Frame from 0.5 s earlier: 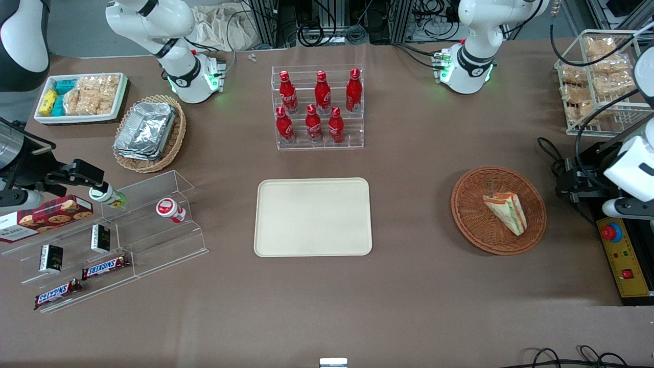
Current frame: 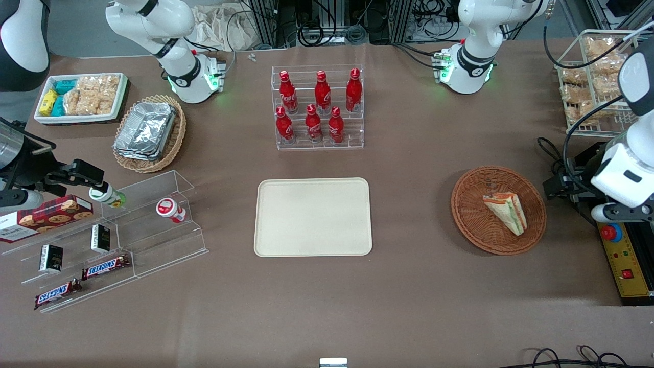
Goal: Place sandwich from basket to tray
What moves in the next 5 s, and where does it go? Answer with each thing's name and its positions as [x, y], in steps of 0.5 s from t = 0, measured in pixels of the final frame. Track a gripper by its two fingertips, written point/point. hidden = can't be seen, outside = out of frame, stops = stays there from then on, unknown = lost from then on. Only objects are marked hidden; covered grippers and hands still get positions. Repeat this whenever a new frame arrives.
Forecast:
wrapped triangular sandwich: [507, 212] [507, 212] [507, 212] [507, 212] [510, 213] [514, 214] [518, 216] [529, 205] [449, 206] [379, 217] [360, 219]
gripper: [547, 199]/[590, 196] [524, 219]/[556, 206] [512, 219]/[534, 201] [511, 215]/[530, 197] [504, 214]/[522, 196] [503, 214]/[513, 204] [514, 218]/[519, 212] [537, 205]/[541, 201] [447, 202]/[453, 200] [372, 209]/[377, 208] [356, 215]/[360, 214]

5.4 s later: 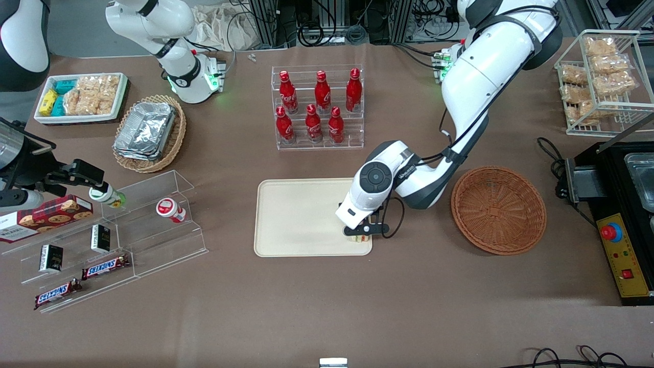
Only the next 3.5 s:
gripper: [355, 214]/[359, 214] [346, 220]/[368, 218] [377, 231]/[408, 223] [444, 212]/[478, 196] [512, 203]/[546, 185] [561, 197]/[598, 183] [591, 183]/[634, 177] [566, 186]/[608, 184]

